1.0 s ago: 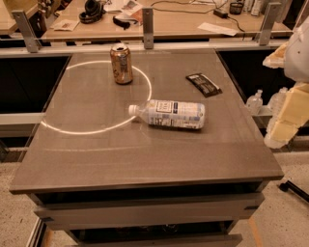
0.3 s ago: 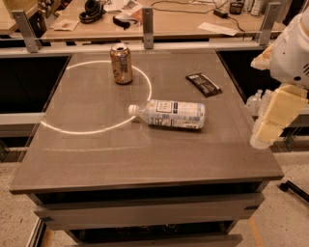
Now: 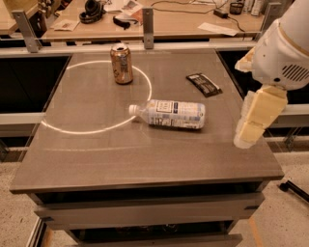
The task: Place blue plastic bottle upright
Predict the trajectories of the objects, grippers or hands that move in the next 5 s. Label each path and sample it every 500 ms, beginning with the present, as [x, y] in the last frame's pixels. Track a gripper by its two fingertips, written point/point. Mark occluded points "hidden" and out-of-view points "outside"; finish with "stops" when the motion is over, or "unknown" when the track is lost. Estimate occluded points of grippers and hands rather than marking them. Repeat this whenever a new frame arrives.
clear plastic bottle with blue label: [169, 114] [169, 114] [169, 114] [169, 114] [169, 114] [169, 114] [169, 114] [169, 115] [168, 117] [175, 100] [184, 85]
robot gripper with yellow fingers: [241, 144]/[244, 114] [226, 136]/[228, 107] [210, 129]/[212, 101] [190, 130]/[192, 102] [180, 132]/[181, 103] [175, 134]/[175, 104] [168, 136]/[169, 106] [164, 133]/[165, 107] [163, 129]/[165, 110] [170, 112]/[173, 96] [178, 97]/[181, 81]

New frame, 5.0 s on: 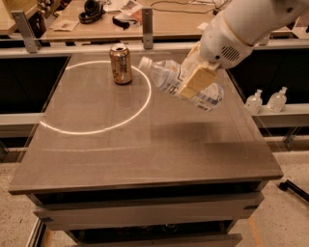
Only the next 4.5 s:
clear plastic bottle with blue label: [184, 85] [191, 80] [197, 77] [201, 74] [200, 79] [202, 91] [205, 109] [206, 114] [206, 117] [205, 118]
robot gripper with yellow fingers: [178, 97]/[181, 81] [188, 94]/[189, 76] [196, 92]/[196, 73] [199, 90]/[199, 72] [199, 96]/[199, 77] [200, 106]/[201, 87] [202, 123]/[203, 103] [203, 128]/[204, 109] [202, 132]/[203, 112] [210, 149]/[206, 103]

